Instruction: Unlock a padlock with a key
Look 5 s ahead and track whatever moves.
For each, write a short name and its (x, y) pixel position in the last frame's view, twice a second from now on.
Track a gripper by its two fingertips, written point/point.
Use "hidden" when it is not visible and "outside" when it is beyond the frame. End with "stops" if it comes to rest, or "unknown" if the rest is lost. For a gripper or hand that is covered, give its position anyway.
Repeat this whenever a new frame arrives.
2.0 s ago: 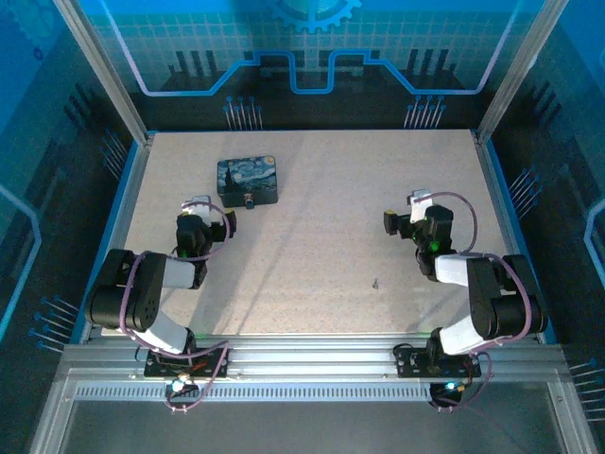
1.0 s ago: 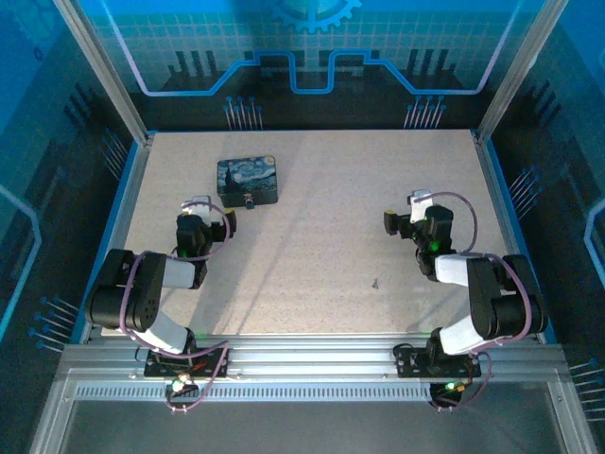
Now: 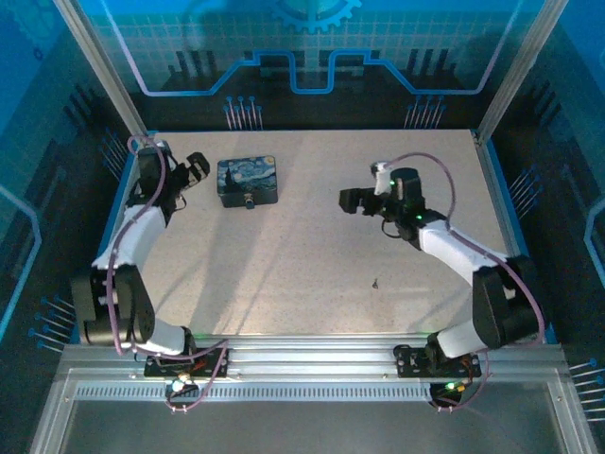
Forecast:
Starry Night tin box: (248, 182) (248, 182) (255, 182) (282, 192) (306, 208) stops
small blue padlock: (250, 202) (250, 202) (255, 203) (279, 213) (303, 231) stops
robot's left gripper: (169, 174)/(198, 159) (201, 172)/(221, 156) (224, 167)/(238, 157) (256, 175)/(269, 170) (273, 193)/(290, 187) (256, 189)/(278, 182) (254, 196)/(277, 189) (253, 196)/(276, 189) (252, 196)/(276, 189) (250, 192)/(274, 185) (263, 195)/(282, 184)
robot's right gripper: (344, 189)/(371, 190) (317, 197)/(342, 198) (316, 199)/(341, 201) (330, 199)/(356, 201) (357, 226)/(386, 231) (366, 274)/(386, 275) (368, 281)/(383, 281) (370, 283)/(381, 283) (375, 285)/(380, 285) (376, 282)/(377, 282) (360, 248)/(360, 248)

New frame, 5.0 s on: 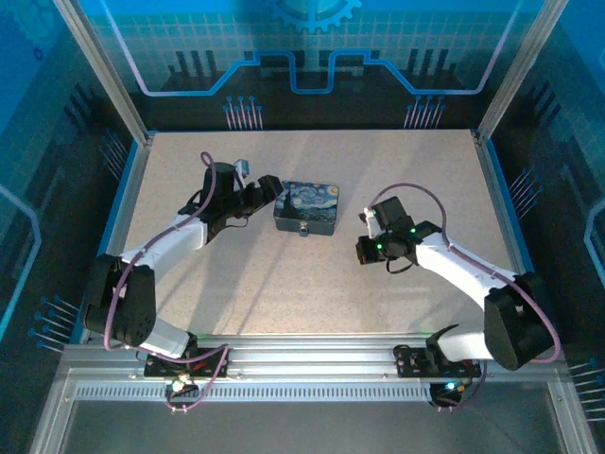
robot's left gripper: (263, 195)/(281, 184) (302, 195)/(315, 185) (317, 193)/(325, 180) (321, 192)/(325, 179) (322, 190)/(323, 184) (322, 187)/(322, 187) (320, 182)/(321, 182) (320, 176)/(320, 176) (320, 176)/(320, 176) (317, 178)/(317, 178) (306, 176)/(311, 174)
robot's right gripper: (360, 249)/(360, 249) (336, 205)/(336, 205) (327, 197)/(327, 196) (320, 200)/(320, 200) (320, 201)/(320, 201) (322, 199)/(323, 199) (332, 195)/(338, 195) (320, 196)/(325, 197) (316, 193)/(319, 193) (315, 194)/(315, 194) (326, 194)/(326, 194)

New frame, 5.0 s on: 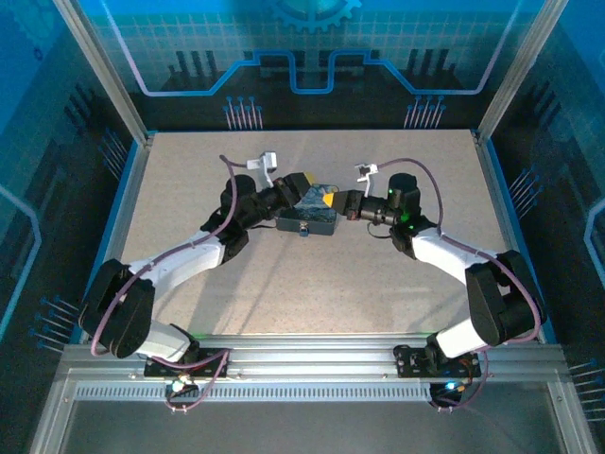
robot's left gripper: (306, 176)/(311, 173) (284, 192)/(295, 186) (281, 226)/(296, 217) (280, 219)/(293, 209) (279, 204)/(293, 197) (290, 224)/(306, 223) (292, 220)/(309, 223) (296, 219)/(310, 222) (301, 220)/(311, 222) (304, 221)/(312, 222) (307, 221)/(313, 221)
robot's right gripper: (327, 194)/(327, 194) (328, 197)/(328, 197) (329, 206)/(329, 206) stops

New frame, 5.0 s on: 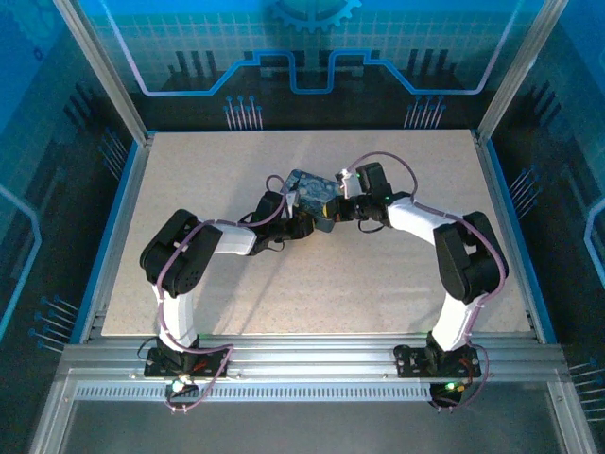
Starry Night tin box: (311, 201) (312, 201) (311, 203) (311, 204) (310, 204) (309, 204) (308, 204) (307, 205) (305, 204) (301, 202) (297, 201)
small metal key: hidden hidden (323, 235) (322, 233) (318, 226) (317, 225) (316, 224) hidden hidden hidden hidden
robot's right gripper: (327, 208)/(327, 208) (329, 220)/(329, 219) (328, 235)/(328, 235) (327, 233)/(327, 233) (325, 228)/(325, 228) (324, 228)/(324, 228) (323, 228)/(323, 227) (321, 226)/(321, 226) (318, 226)/(318, 226) (312, 217)/(312, 217) (311, 215)/(311, 215)

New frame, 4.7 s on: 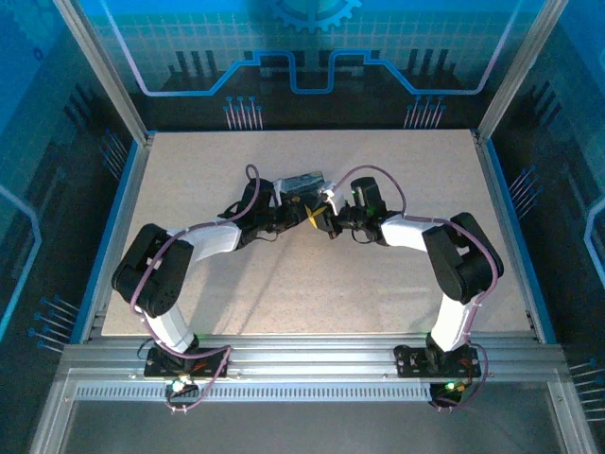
robot's left gripper: (306, 213)/(310, 211) (306, 216)/(310, 214) (305, 225)/(316, 220) (295, 232)/(305, 223) (293, 232)/(301, 221) (293, 229)/(299, 220) (294, 231)/(299, 222) (296, 226)/(299, 221) stops
robot's right gripper: (311, 214)/(311, 214) (312, 218)/(312, 218) (311, 225)/(311, 225) (310, 231)/(310, 231) (307, 229)/(307, 229) (306, 231)/(306, 231) (303, 232)/(303, 232) (301, 230)/(302, 230) (306, 228)/(312, 229) (301, 230)/(315, 216) (305, 251)/(309, 228)

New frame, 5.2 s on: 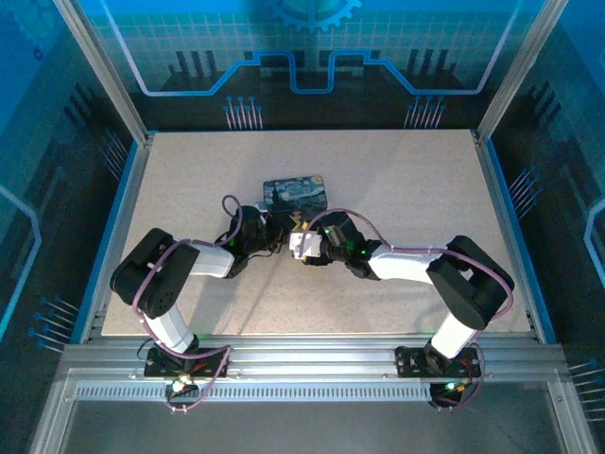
robot's left gripper: (297, 221)/(298, 220) (297, 222)/(297, 221) (297, 223)/(297, 221) (296, 222)/(297, 221) (296, 222)/(297, 221) (295, 223)/(296, 222) (295, 226)/(297, 222) (290, 226)/(296, 216) (271, 223)/(282, 211) (255, 219)/(268, 205) (260, 207)/(274, 194)
robot's right gripper: (302, 246)/(306, 225) (301, 239)/(304, 225) (302, 230)/(303, 226) (303, 227)/(303, 227) (303, 227)/(303, 227) (301, 229)/(301, 229) (301, 230)/(302, 230) (313, 223)/(313, 223) (317, 227)/(319, 228) (319, 225)/(329, 226) (313, 219)/(326, 219)

